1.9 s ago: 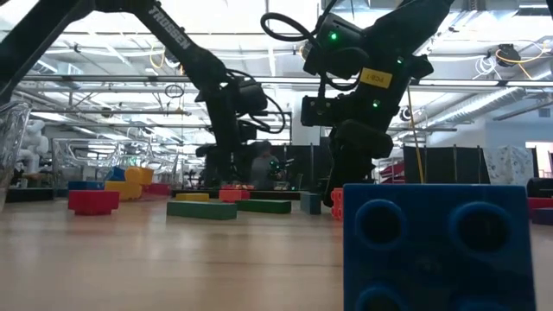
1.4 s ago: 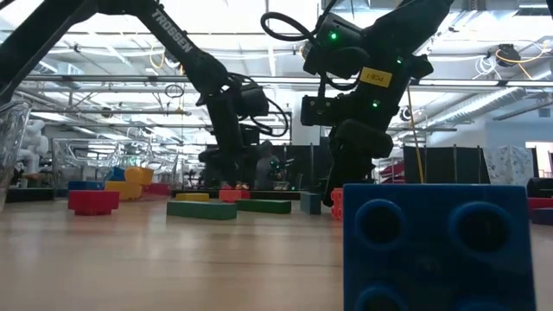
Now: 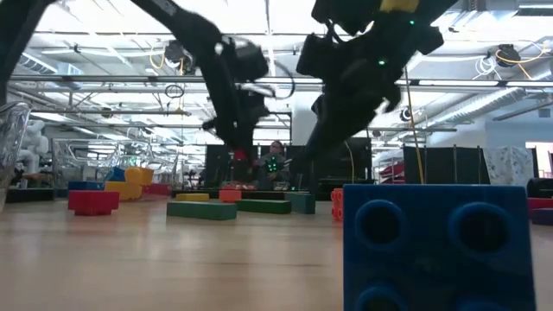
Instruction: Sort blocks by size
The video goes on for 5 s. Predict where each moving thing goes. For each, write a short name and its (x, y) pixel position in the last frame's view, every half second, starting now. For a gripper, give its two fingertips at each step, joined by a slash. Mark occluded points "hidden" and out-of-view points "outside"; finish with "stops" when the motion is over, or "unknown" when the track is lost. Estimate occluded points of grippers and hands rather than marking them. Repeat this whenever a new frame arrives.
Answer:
small red block: (241, 155) (193, 103) (112, 66) (65, 50) hidden hidden hidden hidden hidden hidden hidden
orange-red toy brick: (343, 204) (343, 201) (339, 202) (332, 207) (327, 208) (322, 208) (283, 171) (240, 98) (226, 60) (227, 53) (227, 53)
robot's left gripper: (242, 160)/(249, 160) (201, 108)/(206, 107) (111, 75)/(112, 74) (40, 67)/(35, 64) outside outside outside (175, 27)/(142, 41) (230, 56)/(198, 84) (239, 69)/(217, 91) (238, 62)/(221, 81)
robot's right gripper: (309, 162)/(307, 162) (357, 172)/(337, 175) (350, 195)/(329, 191) (341, 206)/(323, 201) (329, 208)/(319, 203) (317, 218)/(312, 215) (274, 185)/(271, 185) (225, 66)/(218, 85) (216, 60)/(213, 80) (217, 45)/(212, 67) (217, 43)/(212, 65)

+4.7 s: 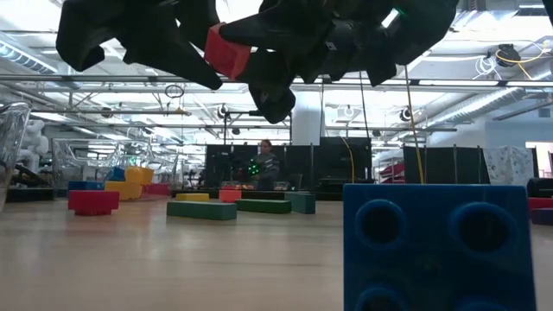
orange-red toy brick: (227, 51) (227, 54) (227, 58) (229, 60) (206, 54) hidden hidden hidden hidden hidden hidden
robot's left gripper: (240, 65)/(223, 83) (237, 50)/(215, 75) (241, 46)/(218, 66) (238, 62)/(228, 70) (215, 59)/(208, 62) (29, 56)/(18, 49) outside outside outside outside outside
robot's right gripper: (217, 44)/(212, 66) (218, 48)/(213, 70) (217, 46)/(212, 68) (219, 46)/(214, 68) (223, 22)/(215, 61) (238, 96)/(241, 118) (239, 114)/(242, 133) (174, 154)/(184, 168) (118, 203)/(142, 205) (81, 218)/(113, 217) (83, 218)/(110, 217)

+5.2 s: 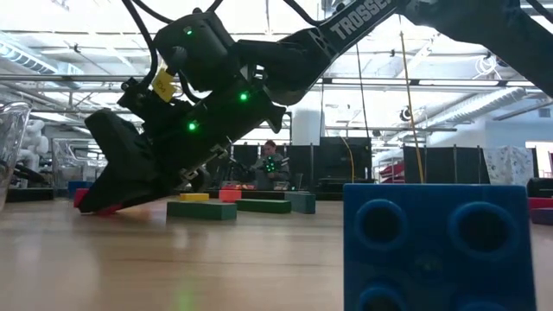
red toy brick: (98, 201) (97, 116) (90, 46) (85, 10) (86, 3) (89, 5) (92, 8) (92, 7) (93, 6) (0, 21) hidden
robot's left gripper: outside (48, 61)/(20, 55) (100, 24)/(57, 27) (113, 30)/(77, 42) (111, 21)/(94, 28) (127, 5)/(96, 18) (125, 5)/(93, 19) (122, 7)/(104, 16) (118, 13)/(105, 19) (10, 39)/outside outside
robot's right gripper: (92, 217)/(108, 217) (88, 137)/(100, 145) (84, 27)/(91, 50) outside/(76, 12) outside/(79, 13) (83, 13)/(90, 38) outside/(85, 15) outside/(84, 8) outside/(98, 21) (172, 108)/(182, 122) (195, 159)/(202, 170)

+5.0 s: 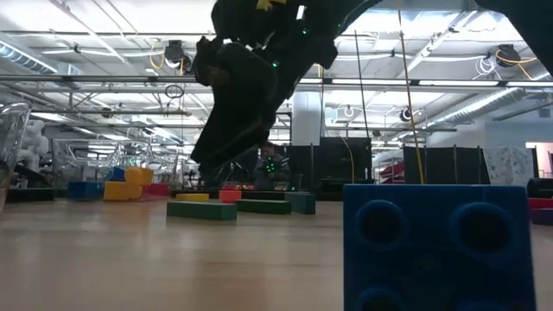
robot's left gripper: outside outside outside (98, 50)/(100, 43) (137, 68)/(139, 64) (137, 70)/(142, 66) (139, 68)/(144, 63) (138, 67)/(140, 64) (150, 71)/(156, 69) (204, 122)/(208, 121) (223, 165)/(223, 165)
robot's right gripper: (195, 159)/(202, 170) (222, 110)/(226, 121) (292, 84)/(292, 93) (289, 128)/(298, 136) (253, 165)/(252, 163) (224, 177)/(231, 175) (217, 169)/(233, 172) (237, 182)/(251, 187) (260, 144)/(262, 144) (292, 91)/(292, 91) (319, 117)/(319, 117)

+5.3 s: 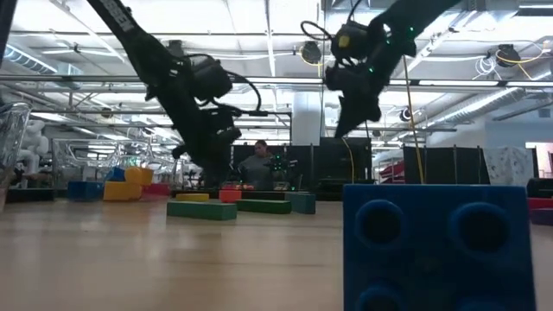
orange-red toy brick: (230, 197) (231, 197) (229, 197) (229, 197) (229, 197) (229, 197) (224, 193) (167, 141) (82, 96) (12, 20) hidden
robot's left gripper: (224, 181)/(225, 181) (232, 193)/(232, 193) (241, 176)/(241, 176) (231, 178)/(235, 181) (228, 186)/(228, 193) (232, 195)/(230, 201) (225, 200)/(225, 202) (170, 149)/(171, 147) (82, 101)/(84, 94) outside outside
robot's right gripper: (336, 140)/(336, 140) (334, 145)/(334, 145) (332, 144)/(332, 144) (335, 145)/(335, 145) (333, 141)/(333, 141) (330, 140)/(330, 140) (331, 137)/(331, 137) (326, 147)/(326, 147) (328, 166)/(328, 166) (326, 163)/(326, 163) (324, 160)/(324, 160)

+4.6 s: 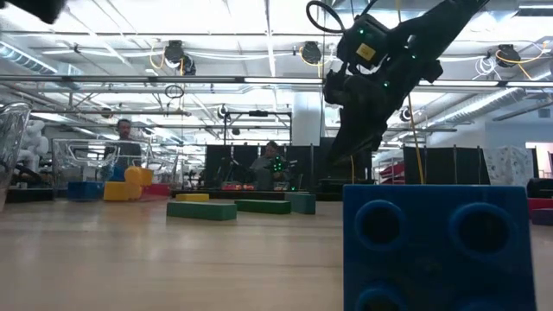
robot's left gripper: outside outside outside outside outside outside outside (125, 74)/(130, 66) (188, 112)/(196, 110) (223, 123)/(234, 120) (226, 124)/(236, 122)
robot's right gripper: (326, 163)/(326, 163) (324, 160)/(324, 160) (324, 161)/(324, 161) (324, 160)/(324, 160) (324, 160)/(324, 160) (325, 160)/(325, 160) (326, 161)/(326, 161) (374, 158)/(374, 158) (388, 171)/(393, 169) (386, 189)/(399, 187) (382, 172)/(393, 169)

